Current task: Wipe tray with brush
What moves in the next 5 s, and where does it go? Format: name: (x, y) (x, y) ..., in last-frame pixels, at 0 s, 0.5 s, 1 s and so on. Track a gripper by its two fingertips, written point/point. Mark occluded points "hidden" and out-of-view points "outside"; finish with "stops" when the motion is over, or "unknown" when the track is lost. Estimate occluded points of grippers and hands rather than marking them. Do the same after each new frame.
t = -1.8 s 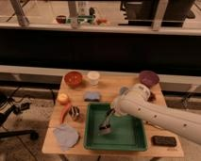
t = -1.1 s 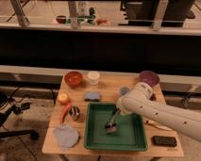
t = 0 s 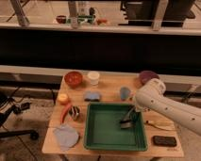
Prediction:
grey and black brush: (128, 119) (132, 119) (134, 119) (133, 119) (132, 118) (130, 117) (122, 117) (109, 118) (99, 119) (104, 127) (112, 134)
robot's right gripper: (133, 106)/(132, 105) (140, 106)/(139, 104) (140, 106)/(139, 104) (140, 106)/(139, 104) (140, 105)/(139, 104) (136, 102)/(136, 101) (126, 103)/(125, 102) (112, 103)/(111, 102) (102, 104)/(101, 103) (108, 114)/(107, 113) (115, 120)/(114, 119)

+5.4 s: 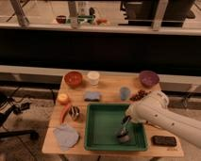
grey and black brush: (124, 131) (135, 129) (127, 121) (121, 116) (115, 114) (107, 120) (103, 124) (106, 130) (115, 128) (124, 126) (132, 124)
robot's right gripper: (128, 116)/(127, 115) (140, 114)/(140, 113) (132, 108)/(131, 107) (122, 99)/(121, 98) (120, 100)/(119, 99) (110, 107)/(109, 106) (105, 110)/(105, 109) (111, 115)/(110, 114) (116, 112)/(115, 111) (129, 111)/(128, 110) (139, 110)/(138, 109)

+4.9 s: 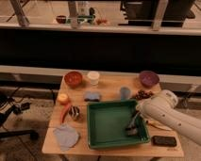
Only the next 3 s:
grey and black brush: (133, 125) (129, 119) (124, 117) (119, 115) (113, 114) (105, 119) (107, 123)
robot's right gripper: (137, 111)/(137, 109) (134, 105)/(133, 104) (127, 98)/(126, 97) (122, 98)/(121, 97) (118, 100)/(118, 99) (109, 107)/(108, 106) (114, 110)/(113, 108)

